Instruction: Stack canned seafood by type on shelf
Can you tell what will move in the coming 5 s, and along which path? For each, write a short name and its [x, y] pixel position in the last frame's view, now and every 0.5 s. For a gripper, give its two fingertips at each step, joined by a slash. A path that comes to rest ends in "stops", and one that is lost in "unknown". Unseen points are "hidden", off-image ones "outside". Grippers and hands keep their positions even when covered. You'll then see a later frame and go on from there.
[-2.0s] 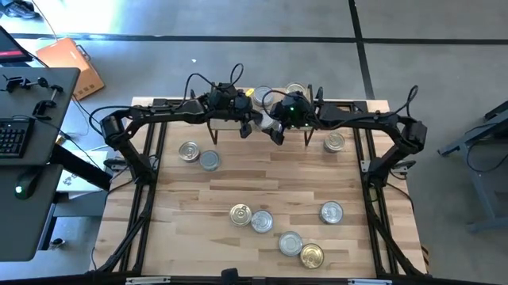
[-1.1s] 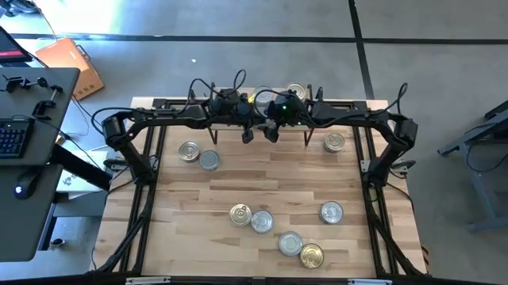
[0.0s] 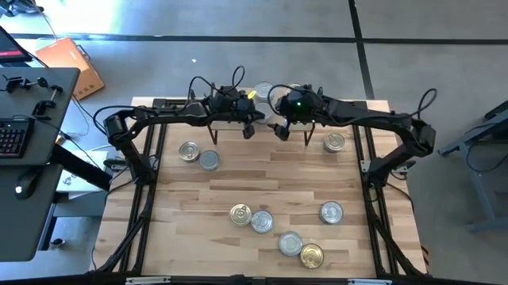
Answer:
robot's left gripper: [263, 118]/[263, 118] [261, 98]/[261, 98] [262, 89]/[262, 89] [262, 96]/[262, 96] [264, 97]/[264, 97] [249, 99]/[249, 99] [238, 95]/[238, 95] [218, 97]/[218, 97] [218, 98]/[218, 98] [218, 99]/[218, 99] [237, 142]/[237, 142]
robot's right gripper: [268, 124]/[276, 106] [275, 113]/[284, 98] [275, 132]/[280, 121] [275, 146]/[280, 134] [263, 147]/[266, 135] [266, 130]/[272, 119] [270, 106]/[276, 97] [269, 94]/[271, 91] [265, 98]/[267, 94] [264, 96]/[266, 92] [277, 165]/[277, 159]

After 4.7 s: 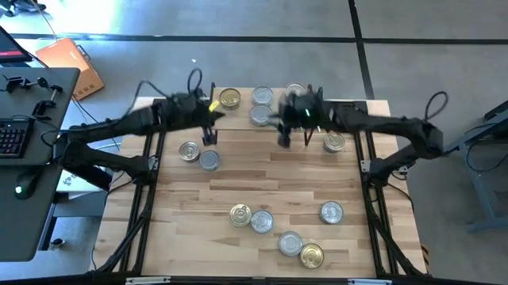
plain silver can: [291, 243] [291, 243] [291, 243] [291, 243] [291, 243] [290, 242] [285, 240] [279, 238] stops
robot's left gripper: [225, 114]/[225, 114] [237, 160]/[237, 160] [232, 168]/[232, 168] [232, 168]/[232, 168] [232, 169]/[232, 169] [232, 174]/[232, 174] [232, 172]/[232, 172] [232, 173]/[232, 173] [232, 178]/[232, 178] [242, 177]/[242, 177] [242, 179]/[242, 179]
robot's right gripper: [267, 124]/[268, 120] [285, 185]/[285, 179] [311, 198]/[317, 186] [320, 183]/[326, 170] [307, 235]/[309, 223] [312, 260]/[312, 256] [310, 234]/[310, 234] [285, 200]/[286, 200] [254, 175]/[254, 175] [269, 164]/[269, 164] [244, 176]/[244, 176]

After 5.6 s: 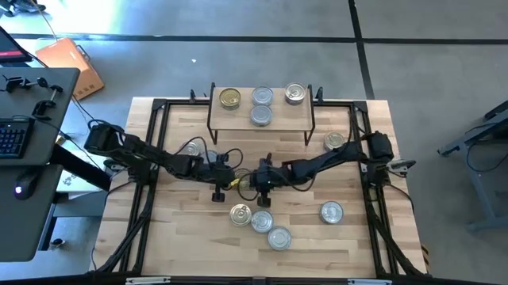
gold pull-tab can: [247, 181] [245, 176] [242, 171] [242, 167] [243, 168] [244, 168] [245, 167] [246, 166] [245, 169] [243, 167] [234, 138]
robot's left gripper: [236, 181]/[236, 181] [237, 179]/[237, 179] [238, 173]/[237, 181] [237, 176]/[237, 176] [240, 180]/[240, 180] [242, 177]/[242, 177] [245, 171]/[243, 178] [243, 175]/[243, 176] [242, 179]/[242, 179] [241, 176]/[241, 176] [233, 150]/[233, 150]
robot's right gripper: [251, 185]/[251, 185] [254, 174]/[254, 174] [252, 177]/[252, 176] [257, 180]/[257, 180] [276, 186]/[276, 185] [273, 185]/[273, 185] stops

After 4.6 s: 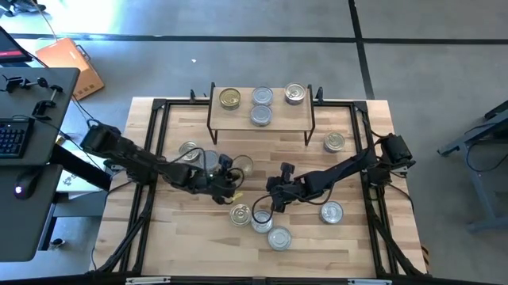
gold pull-tab can: [242, 166] [233, 131] [229, 120] stops
blue-labelled pull-tab can: [240, 215] [240, 215] [240, 215] [240, 215] [240, 215] [240, 215] [248, 205] [261, 190] [266, 183] [260, 192] [255, 199]
robot's left gripper: [240, 176]/[240, 176] [232, 142]/[232, 142] [228, 128]/[228, 128] [230, 122]/[230, 126] [233, 127]/[234, 134] [234, 191]/[232, 195] [242, 206]/[241, 208] [254, 182]/[254, 182] [253, 181]/[253, 181] [244, 177]/[244, 177] [237, 200]/[237, 200]
robot's right gripper: [270, 185]/[270, 185] [269, 185]/[269, 185] [269, 183]/[269, 183] [269, 184]/[269, 183] [280, 184]/[280, 184] [282, 200]/[282, 190] [266, 192]/[267, 181] [274, 185]/[276, 176] [278, 179]/[279, 170] [270, 187]/[270, 178] [264, 199]/[259, 182]

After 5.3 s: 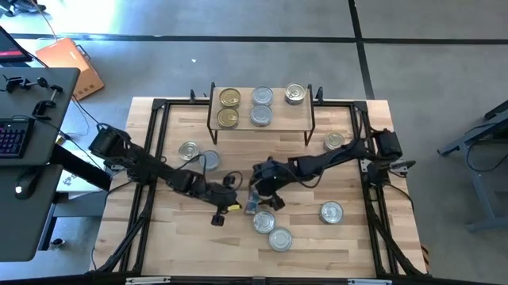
robot's left gripper: [242, 207]/[242, 207] [245, 199]/[245, 199] [245, 186]/[245, 186] [229, 209]/[229, 209] [245, 205]/[245, 205] [235, 199]/[235, 199] [240, 205]/[240, 205] [238, 193]/[238, 193] [238, 193]/[238, 193] [240, 195]/[240, 195] [240, 190]/[240, 190]
robot's right gripper: [257, 205]/[249, 188] [257, 208]/[249, 193] [257, 208]/[250, 194] [256, 205]/[249, 192] [261, 203]/[255, 189] [272, 212]/[266, 198] [262, 217]/[254, 204] [274, 199]/[273, 184] [262, 201]/[262, 186] [279, 199]/[279, 185] [256, 197]/[255, 190]

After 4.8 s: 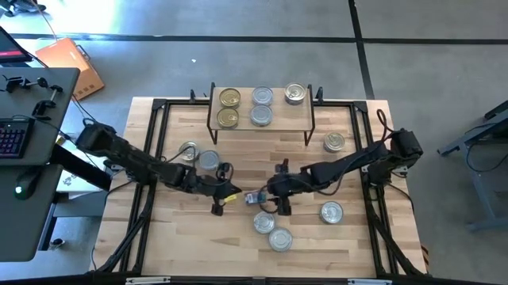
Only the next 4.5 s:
blue-labelled pull-tab can: [256, 198] [254, 198] [244, 201] [237, 203] [236, 203] [232, 201] [232, 203] [237, 202] stops
robot's left gripper: [242, 191]/[242, 191] [239, 194]/[239, 194] [237, 194]/[237, 194] [223, 207]/[223, 207] [232, 196]/[232, 197] [234, 196]/[234, 196] [217, 206]/[217, 206] [234, 193]/[234, 193] [223, 197]/[223, 197] [225, 206]/[225, 206]
robot's right gripper: [267, 199]/[267, 189] [270, 196]/[270, 193] [247, 193]/[247, 192] [249, 199]/[247, 189] [245, 207]/[240, 190] [248, 195]/[247, 177] [246, 207]/[239, 190] [244, 205]/[237, 188] [247, 204]/[240, 188] [250, 204]/[242, 188]

